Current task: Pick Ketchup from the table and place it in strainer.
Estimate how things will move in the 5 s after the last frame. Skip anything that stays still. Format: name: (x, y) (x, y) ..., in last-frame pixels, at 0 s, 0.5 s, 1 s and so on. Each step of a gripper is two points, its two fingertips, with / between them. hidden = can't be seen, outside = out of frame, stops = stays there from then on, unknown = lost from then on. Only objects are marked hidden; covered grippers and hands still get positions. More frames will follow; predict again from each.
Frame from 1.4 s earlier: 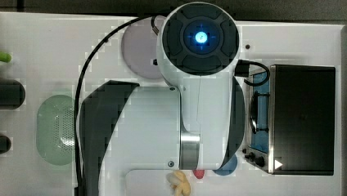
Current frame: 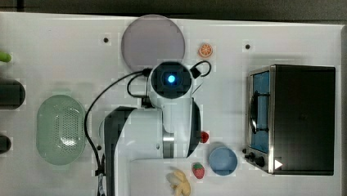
red ketchup bottle: hidden hidden hidden hidden hidden hidden (94, 112) (69, 124) (56, 131) (61, 130) (66, 129)
gripper: (182, 107)/(154, 106) (178, 103)/(153, 108) (176, 106)/(153, 110) (172, 108)/(151, 112) (171, 107)/(156, 110) (173, 104)/(154, 109) (130, 89)/(108, 94) (70, 124)/(48, 126) (55, 135)/(35, 136) (72, 126)/(47, 124) (78, 113)/(50, 106)

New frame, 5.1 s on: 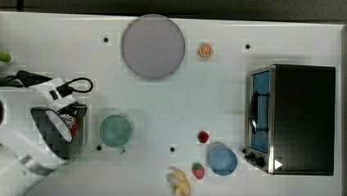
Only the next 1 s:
gripper: (79, 108)/(50, 100) (126, 99)/(96, 76) (207, 111)/(186, 77)

